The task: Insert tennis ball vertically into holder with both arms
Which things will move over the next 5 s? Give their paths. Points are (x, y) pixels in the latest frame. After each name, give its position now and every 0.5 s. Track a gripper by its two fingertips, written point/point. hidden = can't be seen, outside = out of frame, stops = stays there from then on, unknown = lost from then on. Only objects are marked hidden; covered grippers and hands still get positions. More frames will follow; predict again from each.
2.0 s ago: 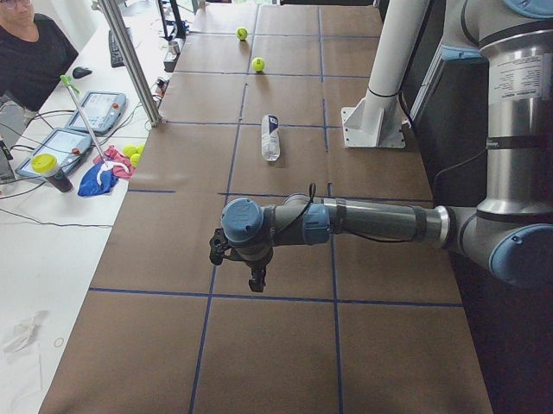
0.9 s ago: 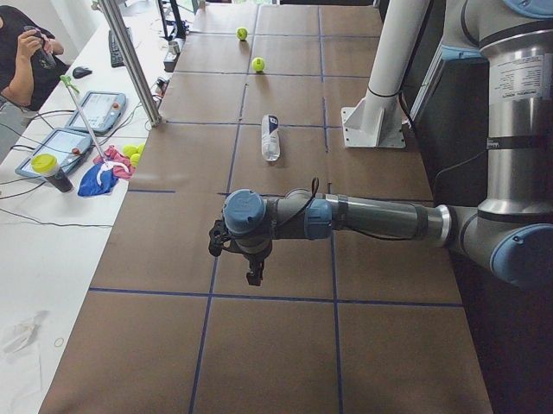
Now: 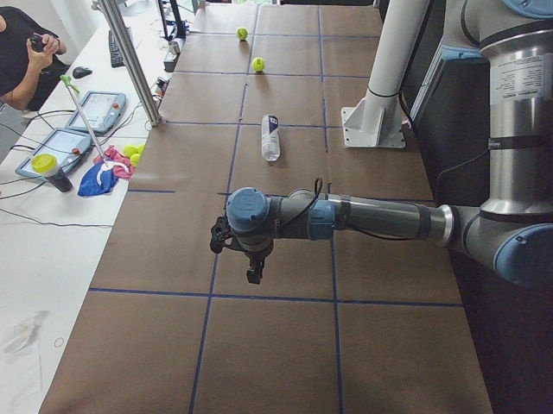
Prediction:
robot's left gripper: (259, 276)/(266, 246) (252, 253)/(264, 226) (236, 201)/(254, 182) (232, 149)/(253, 136) (245, 120)/(266, 111) (254, 114)/(274, 111) (258, 120)/(278, 121) (259, 120)/(278, 122) (263, 121)/(282, 124) (263, 124)/(281, 126) (261, 127)/(280, 130)
robot's right gripper: (283, 5)/outside (283, 5)/outside (283, 5)/outside (282, 5)/outside (280, 7)/outside (279, 9)/(275, 1) (279, 10)/(275, 2) (279, 10)/(275, 3) (279, 10)/(275, 3) (277, 16)/(272, 9) (269, 26)/(265, 19)

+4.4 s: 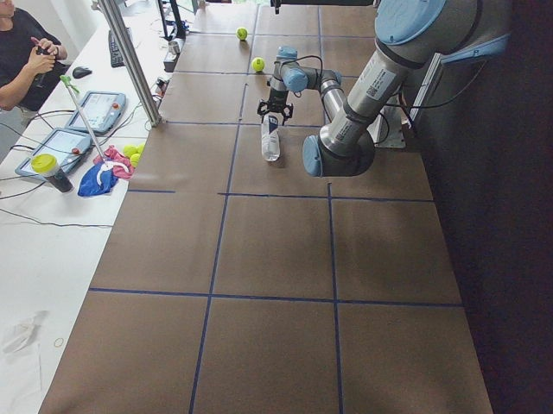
clear tennis ball can: (270, 137) (270, 137) (270, 137) (270, 137) (269, 131) (265, 112) (263, 101) (262, 97) (261, 97) (262, 99) (263, 102)
robot's left gripper: (263, 124)/(282, 126) (261, 127)/(280, 129) (261, 129)/(279, 132) (262, 129)/(278, 132) (257, 113)/(271, 115) (254, 92)/(267, 91) (252, 83)/(265, 78) (251, 87)/(264, 81) (253, 93)/(266, 86) stops
robot's right gripper: (277, 15)/(273, 8) (270, 25)/(266, 18) (264, 37)/(261, 30) (264, 41)/(261, 34) (263, 41)/(261, 34) (260, 42)/(259, 35) (256, 46)/(256, 39) (255, 52)/(254, 44) (257, 60)/(256, 51) (261, 68)/(259, 58) (261, 69)/(260, 61)

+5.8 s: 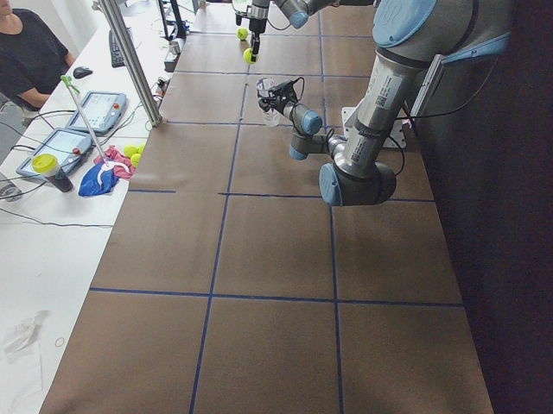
yellow tennis ball: (250, 55) (257, 60) (264, 65) (272, 70) (271, 79) (270, 90) (273, 111) (275, 121) stops
robot's right gripper: (254, 61)/(253, 56) (259, 60)/(260, 55) (267, 67)/(269, 64) (274, 76)/(275, 71) (273, 81)/(274, 76) (272, 83)/(274, 75) (270, 78)/(272, 70) (257, 54)/(259, 45) (245, 33)/(245, 22) (241, 32)/(239, 22) (245, 34)/(242, 24)

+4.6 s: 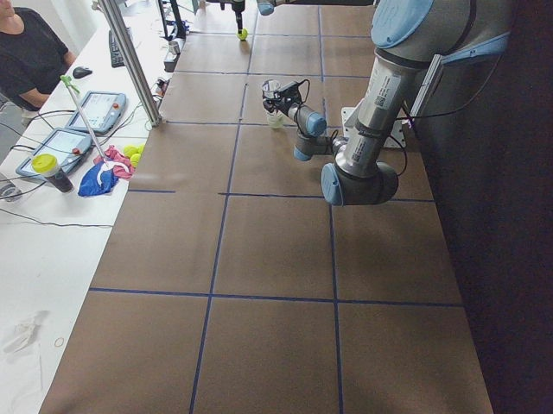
yellow tennis ball: (242, 34) (242, 34) (242, 34) (244, 33) (247, 31) (253, 40) (262, 56) (268, 73) (271, 88) (274, 104) (275, 107)
robot's right gripper: (241, 33)/(239, 23) (245, 34)/(242, 23) (247, 37)/(243, 26) (246, 38)/(243, 30) (243, 31)/(241, 25) (266, 44)/(267, 40) (270, 63)/(272, 60) (270, 77)/(273, 73) (272, 79)/(275, 74) (273, 78)/(276, 72) (269, 67)/(273, 62)

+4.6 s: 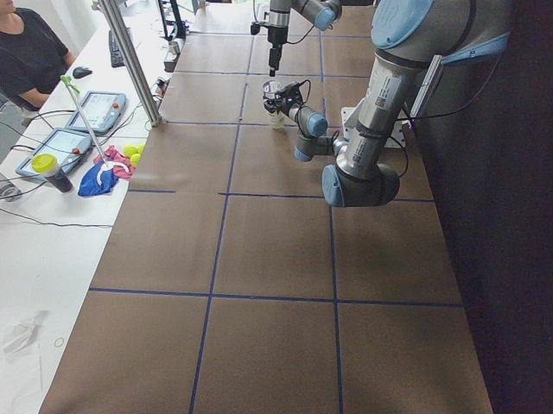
robot's left gripper: (264, 97)/(278, 89) (264, 97)/(279, 89) (264, 91)/(281, 81) (265, 81)/(283, 71) (252, 78)/(269, 68) (224, 100)/(240, 87) (193, 138)/(209, 122) (176, 184)/(191, 165) (174, 221)/(188, 199) (178, 243)/(190, 217) (187, 270)/(198, 241)
robot's right gripper: (273, 77)/(276, 71) (268, 66)/(271, 60) (266, 63)/(269, 57) (261, 55)/(265, 50) (256, 46)/(260, 41) (254, 42)/(257, 36) (251, 33)/(253, 26) (251, 22)/(251, 14) (256, 12)/(255, 5) (264, 4)/outside (272, 0)/outside

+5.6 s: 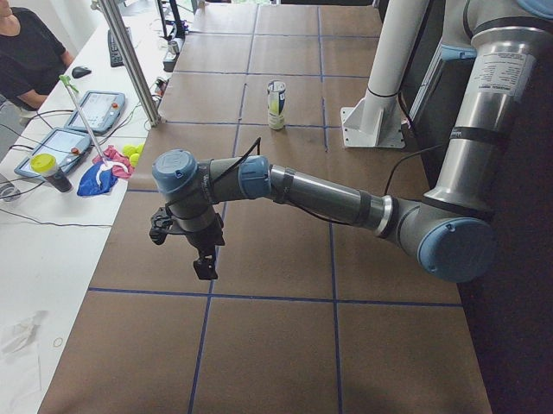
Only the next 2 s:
robot's left gripper: (214, 276)/(221, 245) (231, 285)/(238, 256) (237, 273)/(242, 244) (238, 272)/(243, 242) (239, 276)/(244, 247)

